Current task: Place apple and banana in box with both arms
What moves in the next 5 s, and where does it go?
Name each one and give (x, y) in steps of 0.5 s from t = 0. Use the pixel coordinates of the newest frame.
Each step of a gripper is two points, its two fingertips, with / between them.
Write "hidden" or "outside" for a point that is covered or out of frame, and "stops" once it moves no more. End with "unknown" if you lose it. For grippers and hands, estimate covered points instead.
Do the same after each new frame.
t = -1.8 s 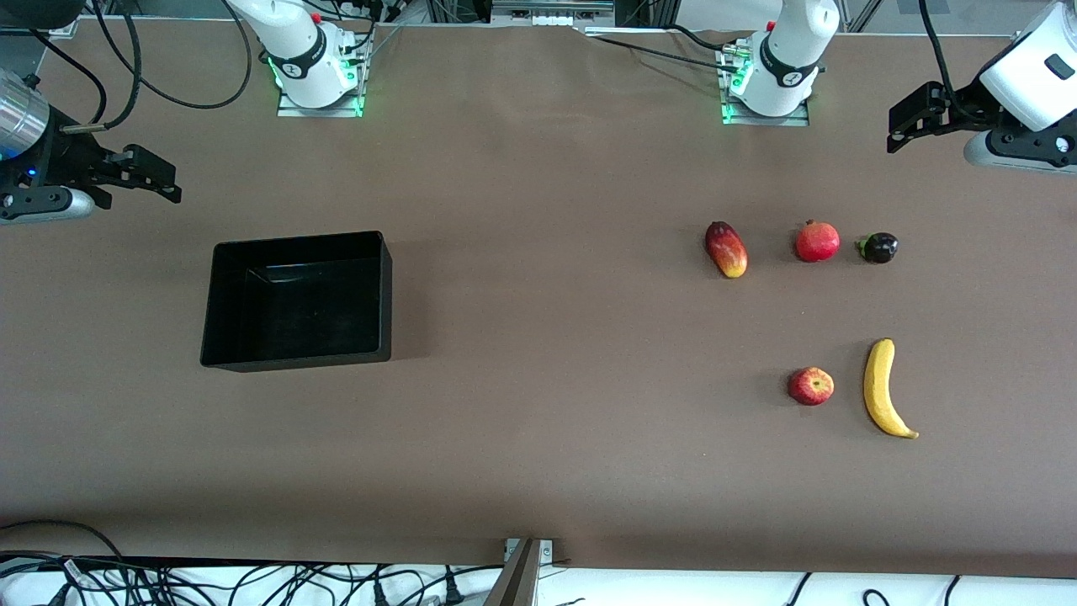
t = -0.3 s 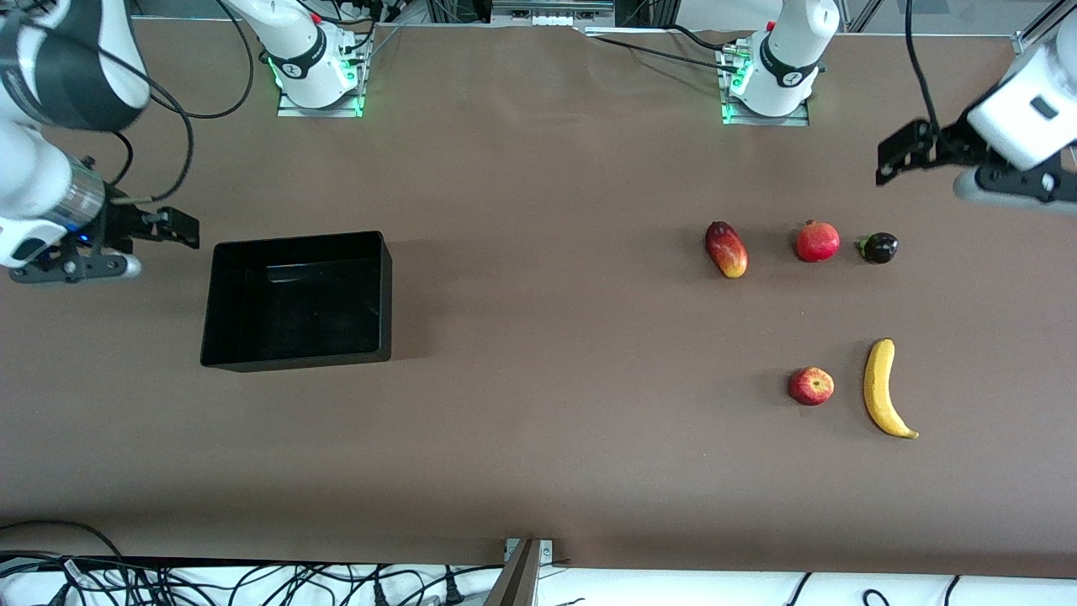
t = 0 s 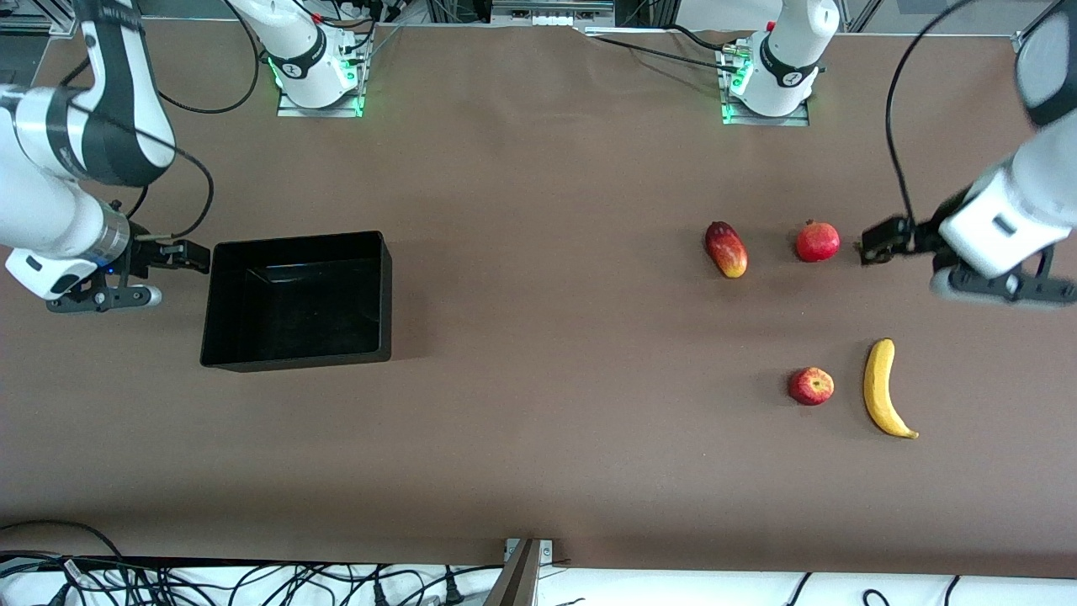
black box: (298, 301) (298, 301) (297, 301) (293, 303) (298, 313) (367, 308) (454, 299) (520, 304) (586, 309) (600, 310) (598, 310)
red-yellow apple: (811, 385) (811, 385) (811, 385) (811, 385) (811, 385) (811, 385) (783, 363) (733, 323) (683, 283) hidden hidden
robot's left gripper: (864, 264)/(929, 271) (814, 368)/(868, 374) (813, 400)/(865, 406) (809, 412)/(858, 417) (793, 406)/(839, 410) (782, 399)/(825, 401) (786, 394)/(819, 395) (761, 342)/(798, 338) (660, 301)/(695, 292) (624, 300)/(657, 290) (585, 299)/(616, 289)
robot's right gripper: (145, 275)/(201, 271) (162, 291)/(212, 288) (187, 291)/(233, 290) (206, 291)/(225, 291) (210, 296)/(212, 296) (272, 298)/(275, 298) (385, 269)/(387, 268) (473, 278)/(475, 278) (511, 290)/(513, 290) (503, 295)/(525, 294) (451, 303)/(501, 301)

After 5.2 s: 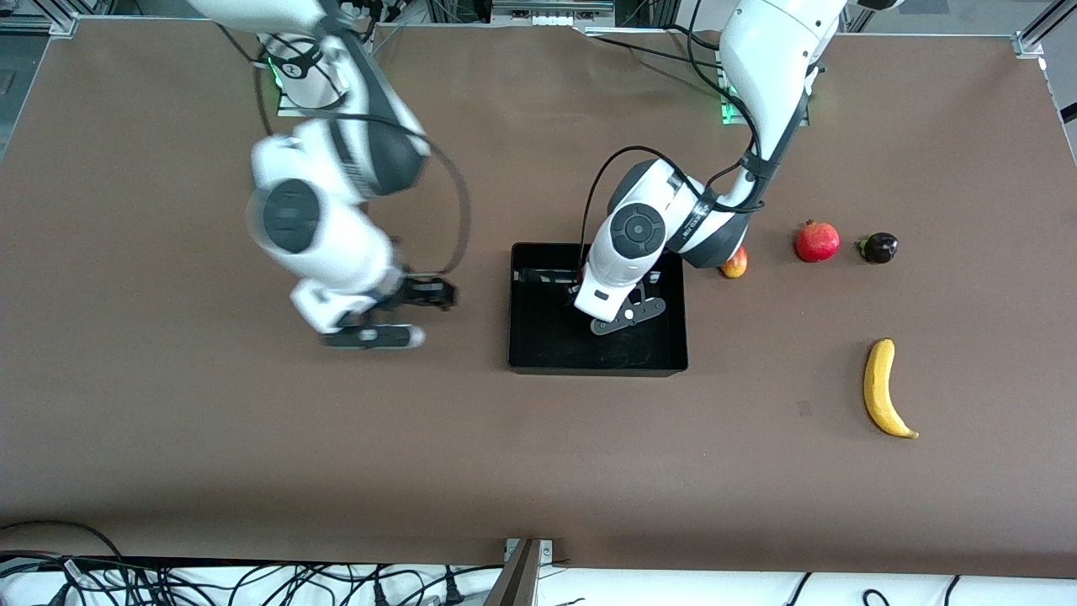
yellow banana: (883, 391) (883, 391) (883, 391) (883, 391) (883, 391) (883, 391) (883, 391) (883, 391) (885, 392) (883, 385) (823, 338)
robot's left gripper: (578, 299)/(608, 288) (563, 289)/(592, 279) (550, 291)/(579, 283) (550, 296)/(582, 287) (554, 297)/(596, 283) (694, 340)/(744, 329) (854, 386)/(905, 392) (859, 402)/(907, 413) (864, 404)/(897, 412) (870, 394)/(889, 398) (778, 342)/(798, 343)
robot's right gripper: (388, 307)/(441, 307) (250, 272)/(306, 275) (172, 202)/(231, 204) (143, 199)/(205, 200) (130, 202)/(195, 201) (113, 202)/(181, 201) stops

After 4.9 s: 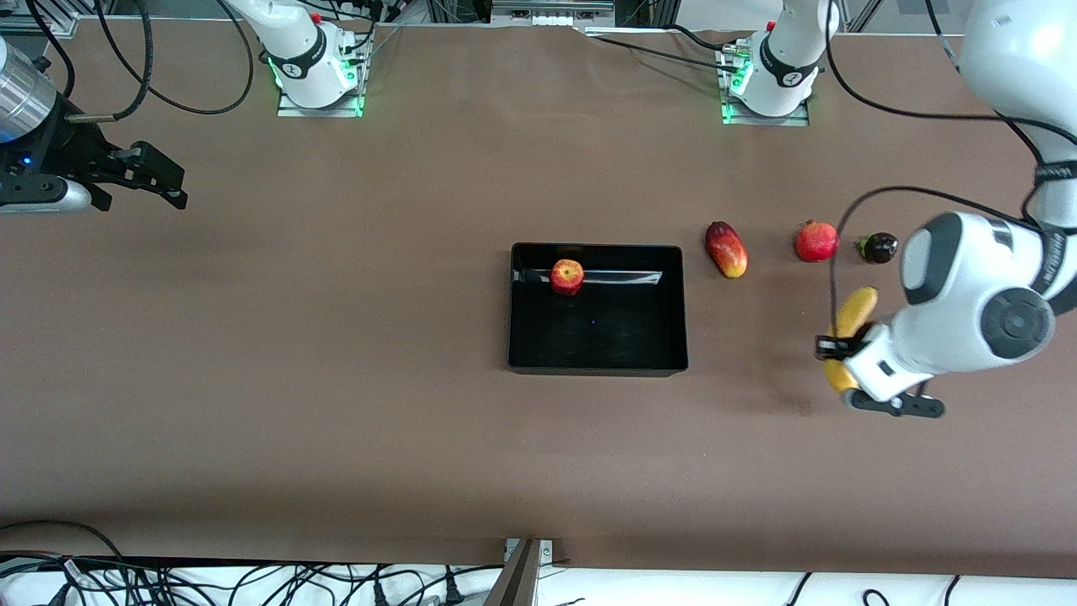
yellow banana: (848, 343) (745, 320) (641, 297) (614, 298) (612, 305) hidden hidden hidden (614, 323) stops
robot's left gripper: (815, 353)/(835, 355) (667, 312)/(687, 309) (606, 310)/(624, 306) (594, 317)/(611, 314) (594, 328)/(611, 325) (597, 335)/(614, 331) (588, 336)/(624, 329) (623, 332)/(670, 321) (790, 286)/(852, 287) (952, 232)/(1028, 243) (974, 184)/(1056, 197)

